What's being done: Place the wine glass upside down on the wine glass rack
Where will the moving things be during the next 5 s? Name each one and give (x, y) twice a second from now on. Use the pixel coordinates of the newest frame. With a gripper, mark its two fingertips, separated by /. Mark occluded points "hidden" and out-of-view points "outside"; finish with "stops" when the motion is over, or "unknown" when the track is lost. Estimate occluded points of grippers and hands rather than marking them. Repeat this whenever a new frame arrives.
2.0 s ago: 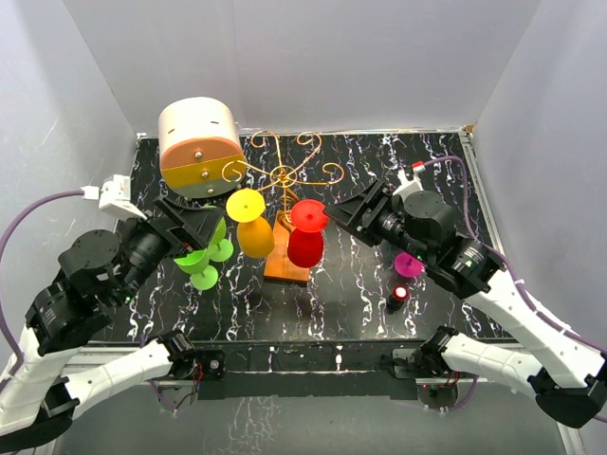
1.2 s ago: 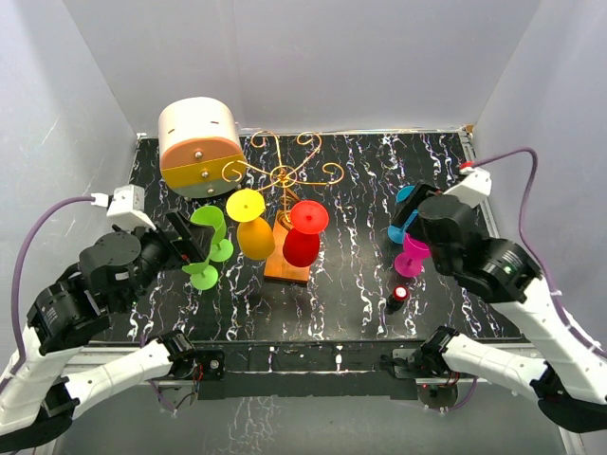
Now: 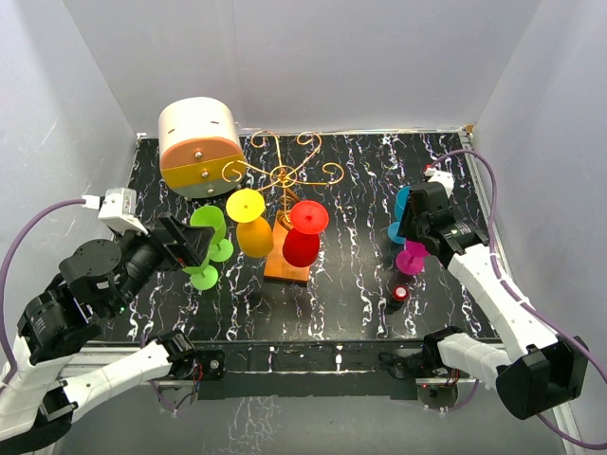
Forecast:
pink wine glass: (414, 248) (414, 248) (414, 248) (414, 249) (411, 232) (414, 204) (454, 160) (450, 136) (436, 137) (431, 136) (432, 131)
robot's left gripper: (178, 229)/(213, 227) (178, 228)/(213, 226) (178, 227)/(213, 225) (179, 224)/(214, 224) (207, 202)/(234, 217) (297, 179)/(317, 199) (345, 161)/(357, 165) (390, 160)/(402, 151) (397, 144)/(405, 131) (405, 127)/(410, 119) (407, 114)/(410, 108)
robot's right gripper: (404, 226)/(417, 229) (404, 225)/(415, 227) (406, 229)/(411, 231) (408, 232)/(410, 233) (407, 210)/(410, 211) (417, 196)/(420, 197) (464, 162)/(466, 163) (469, 140)/(470, 141) (455, 142)/(456, 143) (448, 145)/(448, 146) (439, 153)/(440, 153)

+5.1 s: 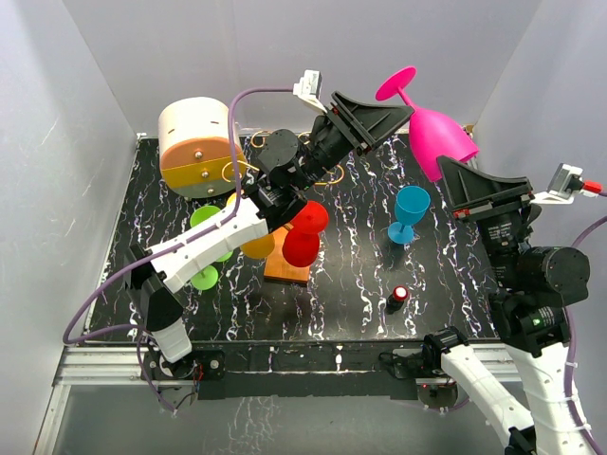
pink wine glass: (432, 130) (423, 136) (424, 135) (419, 136) (393, 141) (387, 174) (381, 189) (378, 193) (378, 194) (383, 187) (377, 171)
robot's left gripper: (408, 115)/(412, 109) (409, 114)/(411, 110) (408, 109)/(410, 107) (408, 108)/(409, 107) (389, 111)/(390, 111) (392, 152)/(393, 155) (390, 178)/(391, 182) (387, 183)/(388, 187) (388, 188)/(389, 192) (364, 169)/(379, 203) (285, 188)/(303, 214)
robot's right gripper: (438, 154)/(439, 154) (435, 159)/(436, 159) (435, 163)/(436, 163) (426, 169)/(431, 169) (452, 175)/(472, 178) (420, 164)/(435, 162) (397, 169)/(402, 177) (399, 168)/(404, 177) (390, 171)/(391, 174) (393, 168)/(393, 169) (386, 144)/(387, 146)

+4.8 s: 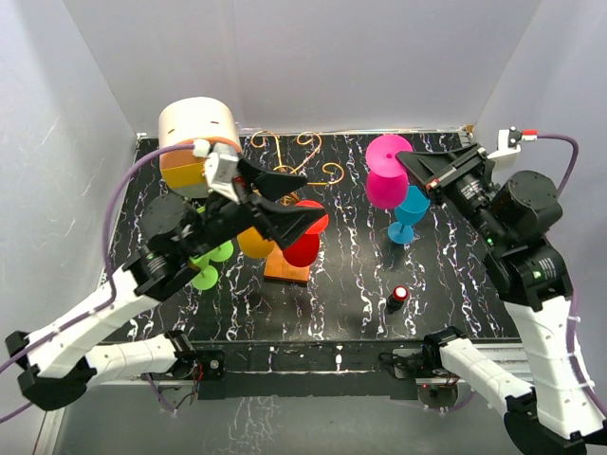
pink wine glass: (387, 173) (358, 165) (337, 167) (322, 175) (322, 178) (333, 182) (341, 186) (338, 187) (327, 189) stops
robot's left gripper: (308, 180)/(325, 208) (229, 201)/(254, 218) (184, 211)/(214, 219) (182, 215)/(212, 221) (176, 215)/(206, 220) (178, 214)/(208, 219) (177, 214)/(207, 219) (179, 217)/(211, 221) (185, 221)/(219, 224) (190, 227)/(226, 230) (185, 228)/(223, 231)
robot's right gripper: (397, 152)/(398, 153) (361, 141)/(362, 142) (340, 143)/(341, 145) (325, 152)/(326, 153) (328, 156)/(328, 157) (335, 162)/(336, 164) (342, 162)/(343, 163) (338, 158)/(339, 160) (334, 151)/(344, 162) (357, 154)/(379, 165) (394, 178)/(415, 187)

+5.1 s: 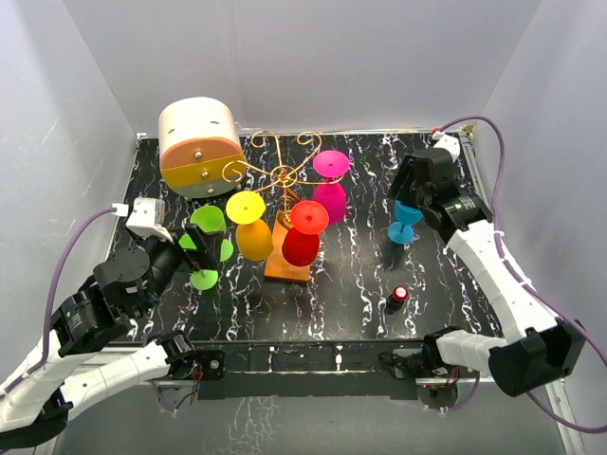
blue wine glass: (409, 213) (409, 213) (410, 216) (413, 206) (439, 170) (466, 129) (453, 112) (429, 114) (425, 116) (424, 120) (418, 126)
robot's left gripper: (184, 228)/(222, 231) (179, 229)/(217, 231) (171, 228)/(207, 229) (181, 220)/(216, 226) (229, 182)/(258, 200) (341, 146)/(363, 157) (387, 109)/(399, 113) (404, 93)/(406, 97) (401, 87)/(399, 90) (402, 89)/(401, 89) (400, 93)/(400, 94)
robot's right gripper: (393, 186)/(413, 193) (392, 202)/(405, 204) (398, 206)/(401, 206) (401, 196)/(404, 196) (435, 161)/(438, 162) (467, 128)/(470, 129) (464, 122)/(466, 120) (439, 123)/(440, 121) (436, 134)/(437, 132) (433, 139)/(434, 137) (418, 152)/(428, 142)

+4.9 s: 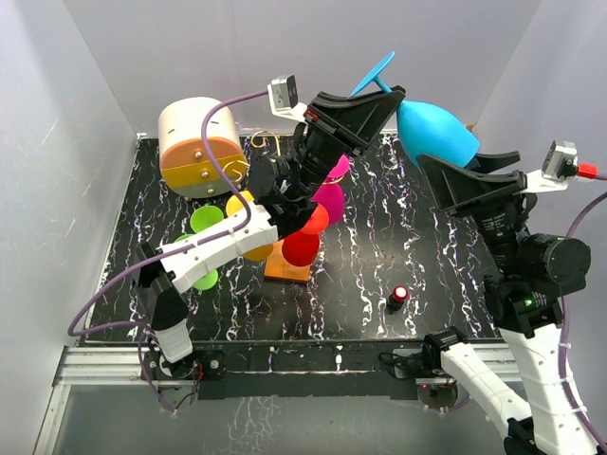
blue wine glass: (423, 121) (388, 155) (379, 185) (380, 200) (378, 203) (378, 206) (380, 202) (407, 178) (384, 147) (351, 122) (305, 133)
robot's left gripper: (402, 90)/(402, 91) (360, 127)/(360, 129) (375, 163)/(376, 166) (387, 189)/(387, 193) (387, 199)/(388, 203) (387, 203)/(387, 207) (390, 200)/(390, 204) (369, 176)/(382, 224) (265, 161)/(296, 196) (208, 189)/(244, 207) (193, 198)/(228, 212)
robot's right gripper: (420, 150)/(429, 140) (442, 180)/(457, 173) (457, 162)/(477, 158) (414, 173)/(428, 157) (390, 169)/(396, 169) (385, 177)/(388, 179) (380, 180)/(381, 181) (409, 156)/(410, 156) (381, 118)/(383, 120) (343, 91)/(345, 92) (289, 108)/(291, 109)

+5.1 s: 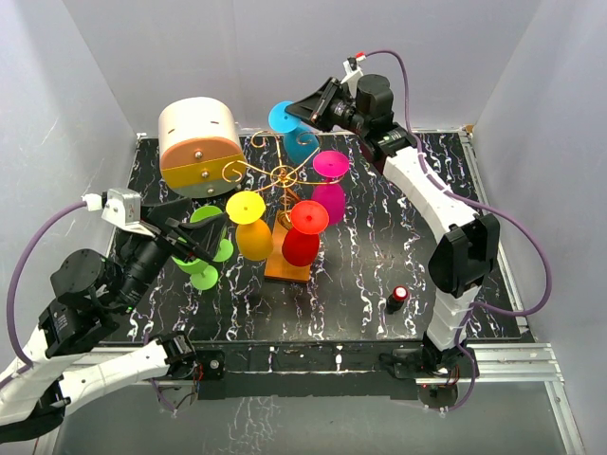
blue wine glass: (296, 136) (296, 138) (298, 141) (301, 144) (306, 154) (318, 156) (334, 159) (340, 154) (333, 152) (317, 158) (315, 160)
robot's left gripper: (193, 199)/(228, 212) (192, 201)/(228, 213) (176, 208)/(213, 210) (173, 212)/(210, 211) (172, 212)/(209, 211) (173, 211)/(210, 211) (174, 209)/(211, 209) (174, 210)/(211, 209) (173, 210)/(210, 210) (172, 212)/(210, 210) (186, 220)/(226, 219)
robot's right gripper: (288, 108)/(289, 109) (287, 109)/(288, 111) (292, 112)/(293, 113) (292, 117)/(293, 118) (298, 129)/(299, 130) (310, 129)/(312, 130) (323, 131)/(324, 132) (327, 124)/(329, 126) (320, 122)/(322, 123) (316, 123)/(322, 128) (316, 114)/(333, 126)

